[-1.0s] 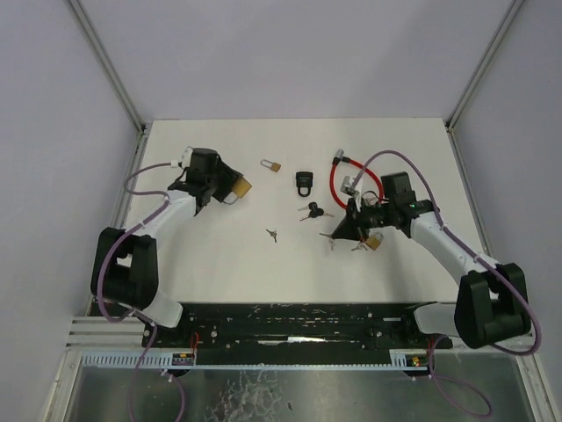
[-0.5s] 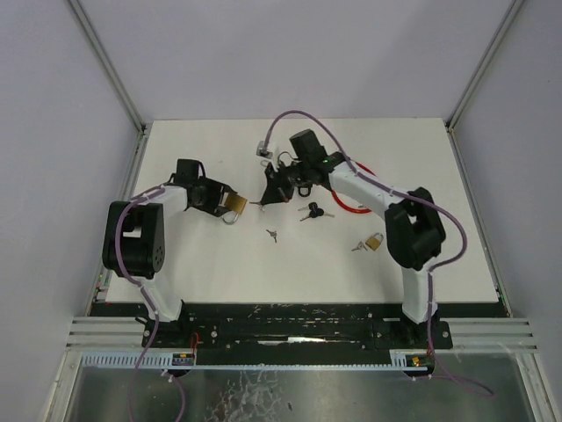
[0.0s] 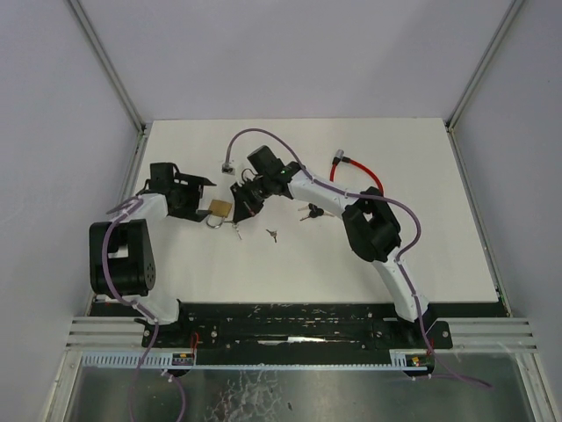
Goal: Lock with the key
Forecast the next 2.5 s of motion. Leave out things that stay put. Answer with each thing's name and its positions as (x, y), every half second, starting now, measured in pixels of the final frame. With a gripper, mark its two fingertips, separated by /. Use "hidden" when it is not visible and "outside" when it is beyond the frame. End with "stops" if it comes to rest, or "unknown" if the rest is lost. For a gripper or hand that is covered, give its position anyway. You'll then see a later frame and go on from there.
robot's left gripper: (216, 210)/(219, 188) (208, 204)/(213, 177) (203, 195)/(209, 171) (188, 142)/(206, 145) (190, 148)/(212, 166) (197, 153)/(218, 173)
robot's right gripper: (235, 220)/(235, 220) (229, 211)/(230, 209) (265, 228)/(272, 210) (372, 178)/(405, 149) (387, 187)/(424, 163) (410, 176)/(453, 161)

